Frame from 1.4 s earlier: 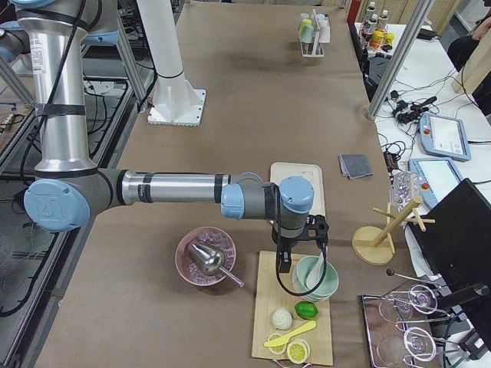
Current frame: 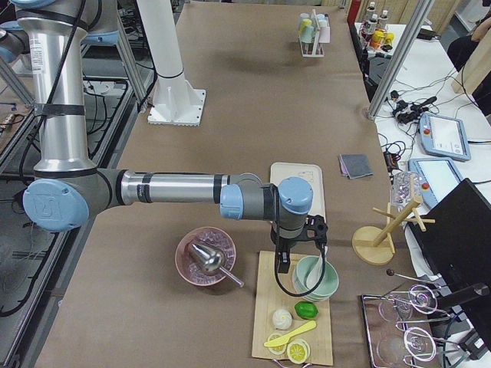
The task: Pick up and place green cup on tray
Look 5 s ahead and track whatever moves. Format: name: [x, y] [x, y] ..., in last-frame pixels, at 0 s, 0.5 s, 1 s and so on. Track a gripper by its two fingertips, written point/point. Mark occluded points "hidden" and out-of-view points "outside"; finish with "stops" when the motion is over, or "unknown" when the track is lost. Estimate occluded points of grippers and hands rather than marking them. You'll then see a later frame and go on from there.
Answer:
robot's left gripper: outside outside outside outside outside outside/[292, 7] [305, 19]/[294, 19] [301, 29]/[292, 25] [300, 34]/[292, 30] [303, 40]/[296, 36] [304, 43]/[297, 38]
robot's right gripper: [279, 242]/[280, 269] [278, 244]/[280, 271] [281, 245]/[281, 273] [289, 221]/[287, 246] [290, 212]/[290, 234] [292, 218]/[293, 239] [295, 216]/[297, 237] [296, 219]/[299, 239] [296, 216]/[298, 237] [293, 217]/[294, 236] [291, 219]/[293, 235]

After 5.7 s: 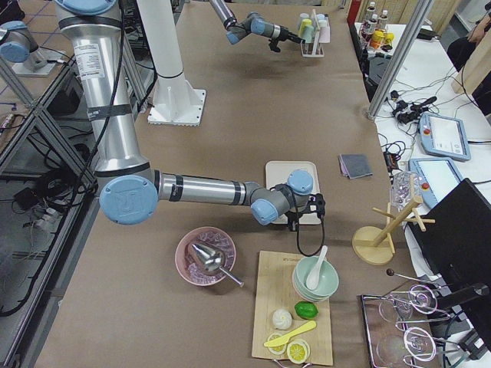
cream rectangular tray: [293, 192] [293, 190] [293, 187] [299, 171] [302, 154] [298, 130] [293, 107] [287, 107] [284, 107] [282, 108] [280, 109]
robot's left gripper: [305, 43]/[298, 39] [307, 41]/[299, 36] [311, 39]/[303, 35] [312, 41]/[304, 37] [313, 42]/[305, 38] stops
robot's right gripper: [290, 224]/[290, 227] [290, 221]/[290, 223] [294, 216]/[294, 217] [300, 205]/[300, 206] [309, 175]/[309, 176] [300, 146]/[300, 147] [289, 129]/[289, 130] [282, 128]/[282, 129] [280, 128]/[280, 129] stops

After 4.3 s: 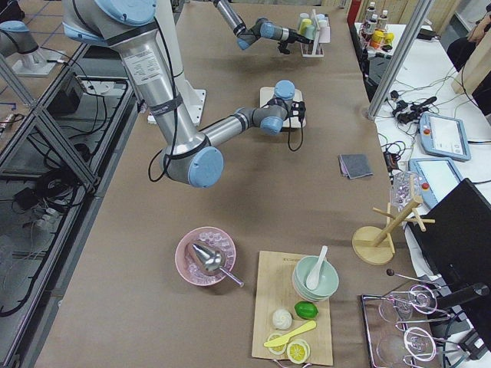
pale green cup: [309, 33] [310, 31] [311, 29] [310, 26] [311, 20] [312, 13] [313, 5] [307, 24] [301, 42] [294, 59] [287, 72]
robot's left gripper: [313, 44]/[307, 41] [314, 42]/[308, 39] [314, 40]/[308, 37] [313, 37]/[308, 33] [314, 32]/[308, 28] [316, 24]/[311, 20] [318, 15]/[313, 14] [318, 13]/[312, 19] [313, 28]/[306, 39] [302, 60]/[294, 70] [293, 75]/[285, 84]
robot's right gripper: [278, 128]/[278, 129] [277, 127]/[277, 127] [277, 123]/[277, 131] [288, 120]/[288, 137] [300, 138]/[304, 157] [288, 160]/[296, 179] [283, 182]/[295, 200] [267, 205]/[275, 228] [251, 226]/[254, 253] [251, 231]/[251, 258] [254, 230]/[252, 258]

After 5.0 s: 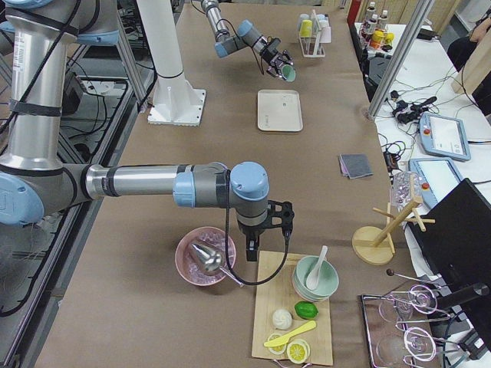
pale green cup: [287, 72] [286, 81] [285, 89] [284, 97] stops
robot's left gripper: [293, 75]/[285, 84] [288, 86]/[282, 94] [291, 94]/[286, 101] stops

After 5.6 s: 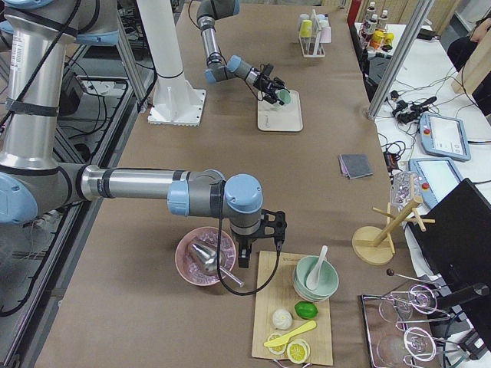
robot's left gripper: [290, 95]/[284, 105] [289, 94]/[284, 105] [289, 94]/[284, 105] [290, 89]/[284, 101] [294, 76]/[286, 89] [309, 61]/[301, 73] [324, 33]/[317, 44] outside/[318, 2] outside outside outside

